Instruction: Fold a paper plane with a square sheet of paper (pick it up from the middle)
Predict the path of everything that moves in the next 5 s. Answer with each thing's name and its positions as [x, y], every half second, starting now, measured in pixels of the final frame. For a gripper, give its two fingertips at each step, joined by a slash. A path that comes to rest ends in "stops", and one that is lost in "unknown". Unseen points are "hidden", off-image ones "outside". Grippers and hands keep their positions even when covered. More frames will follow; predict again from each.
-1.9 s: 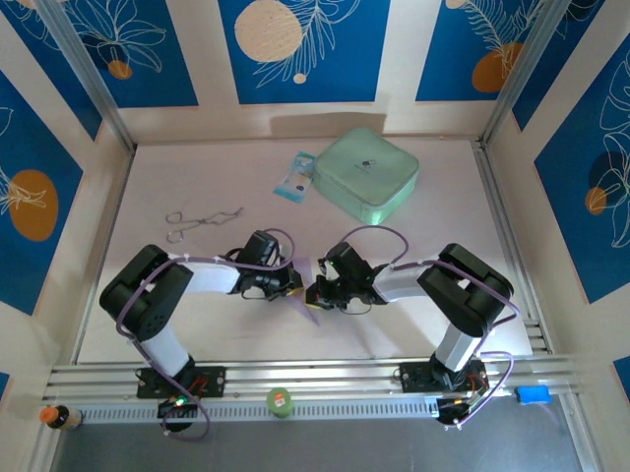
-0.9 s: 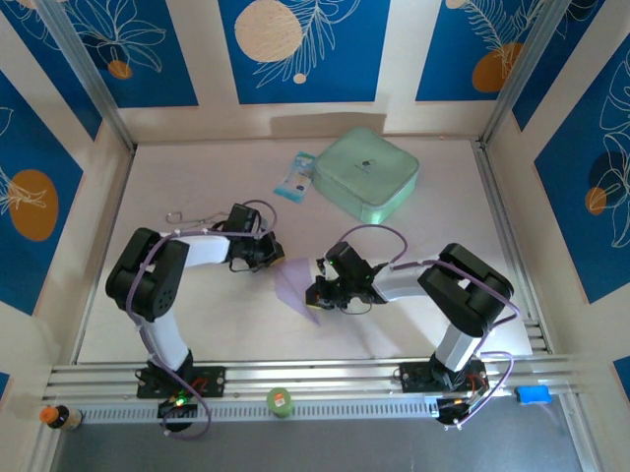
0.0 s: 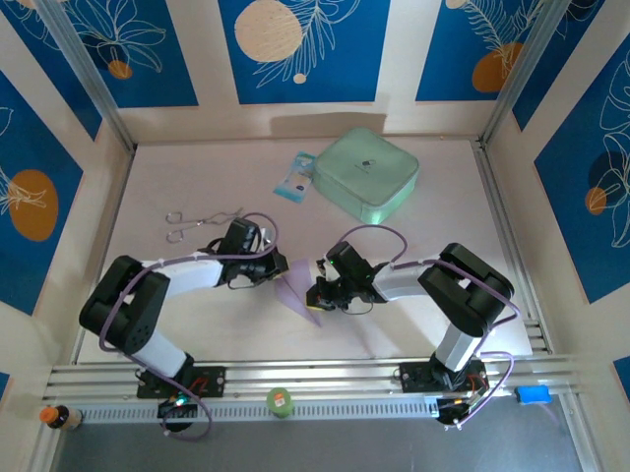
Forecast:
robot's left gripper: [287, 268]/[288, 268] [287, 272]/[288, 272] [276, 259]/[276, 259] [287, 261]/[288, 261] [300, 286]/[300, 285] [300, 285]/[300, 285] [300, 285]/[300, 285] [300, 285]/[300, 285] [298, 286]/[299, 286] stops
robot's right gripper: [308, 305]/[308, 305] [308, 305]/[308, 305] [307, 305]/[308, 305] [309, 305]/[309, 305] [315, 308]/[315, 308] [336, 315]/[336, 315] [307, 303]/[307, 303] [318, 320]/[318, 320] [338, 328]/[339, 328] [332, 323]/[340, 327] [321, 324]/[329, 328]

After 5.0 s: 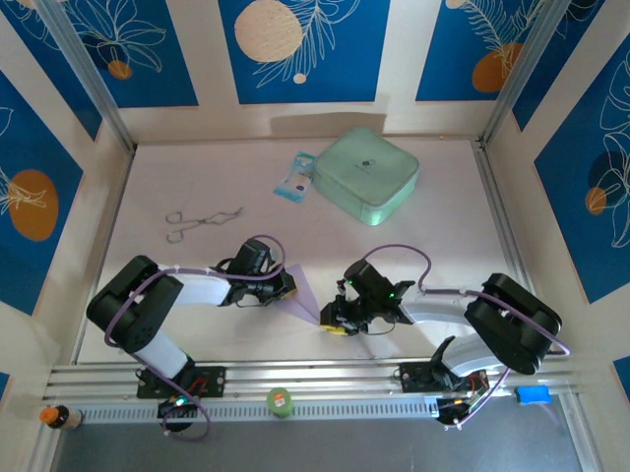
purple folded paper: [295, 295] [295, 295] [295, 295] [301, 288] [315, 268] [329, 250] [334, 247] [331, 258] [323, 270] [316, 277] [316, 278]
robot's left gripper: [295, 288]/[295, 288] [295, 288]/[295, 288] [294, 287]/[296, 286] [284, 274]/[291, 270] [266, 264]/[275, 260] [260, 265]/[269, 261] [248, 261]/[261, 256] [233, 258]/[246, 252] [224, 262]/[238, 256] [227, 267]/[242, 261] [245, 269]/[258, 264]
robot's right gripper: [321, 324]/[329, 328] [318, 321]/[326, 324] [319, 316]/[321, 318] [324, 314]/[324, 314] [337, 302]/[337, 302] [351, 289]/[352, 289] [360, 285]/[360, 285] [349, 292]/[349, 292] [329, 312]/[331, 310] [313, 313]/[325, 303] [335, 283]/[342, 283]

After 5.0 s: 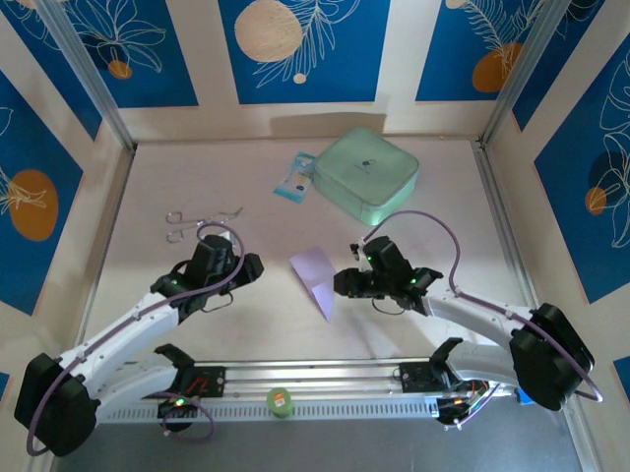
purple folded paper: [316, 278] [316, 278] [317, 281] [319, 285] [321, 289] [327, 296] stops
robot's left gripper: [245, 269]/[258, 264] [256, 269]/[267, 264] [256, 270]/[266, 266] [256, 272]/[267, 267] [261, 275]/[271, 270] [262, 277]/[272, 272] [273, 277]/[281, 274] [314, 270]/[321, 268] [326, 272]/[331, 270] [320, 287]/[324, 286] [318, 290]/[321, 289]
robot's right gripper: [335, 283]/[342, 283] [322, 290]/[325, 291] [320, 300]/[324, 301] [318, 299]/[323, 302] [318, 295]/[321, 296] [322, 301]/[325, 304] [341, 280]/[344, 283] [346, 282]/[350, 285] [347, 291]/[351, 295] [345, 293]/[351, 297] [344, 296]/[353, 304]

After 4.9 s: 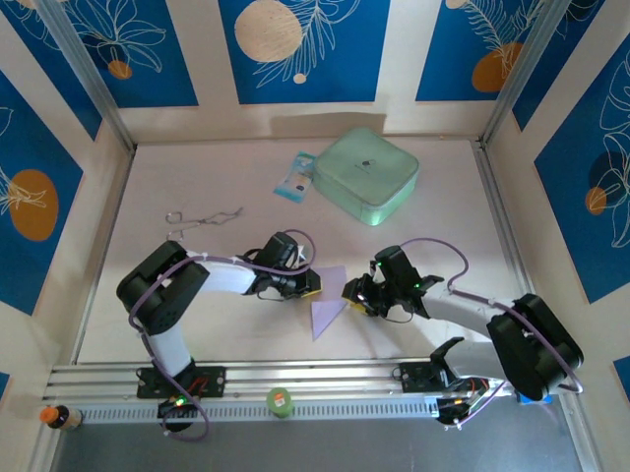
purple folded paper: [328, 297] [328, 297] [328, 297] [328, 297] [328, 297] [328, 297] [328, 297] [329, 294] [336, 292] [346, 289] [348, 289]
robot's left gripper: [318, 290]/[321, 289] [318, 290]/[321, 289] [318, 290]/[321, 289] [318, 290]/[321, 289] [318, 290]/[320, 289] [318, 290]/[320, 289] [318, 290]/[320, 289] [316, 290]/[321, 288] [305, 271]/[314, 271] [336, 295]/[349, 305] [335, 301]/[348, 314]
robot's right gripper: [344, 296]/[353, 303] [341, 288]/[349, 295] [338, 285]/[346, 291] [335, 286]/[342, 291] [333, 285]/[340, 290] [333, 284]/[339, 288] [335, 281]/[340, 285] [337, 283]/[338, 283] [351, 285]/[351, 285] [362, 282]/[363, 282] [363, 283]/[363, 283]

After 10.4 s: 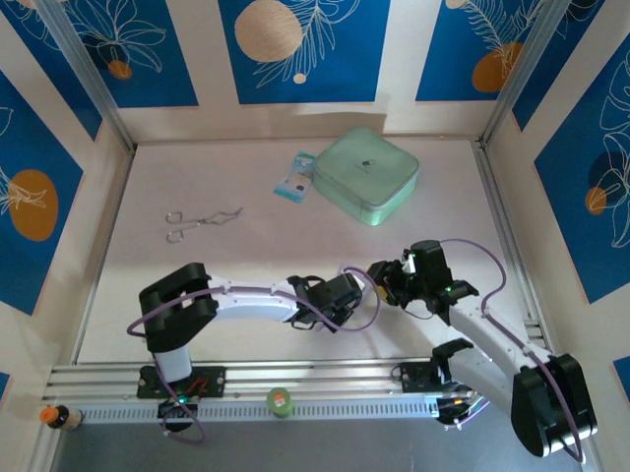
robot's right gripper: [367, 275]/[375, 286] [358, 283]/[366, 293] [359, 282]/[359, 282] [358, 283]/[358, 283] [358, 283]/[358, 284] [358, 283]/[358, 283] [358, 281]/[358, 281] [358, 281]/[358, 281] [358, 281]/[358, 281] [363, 271]/[372, 281] [366, 274]/[375, 285]

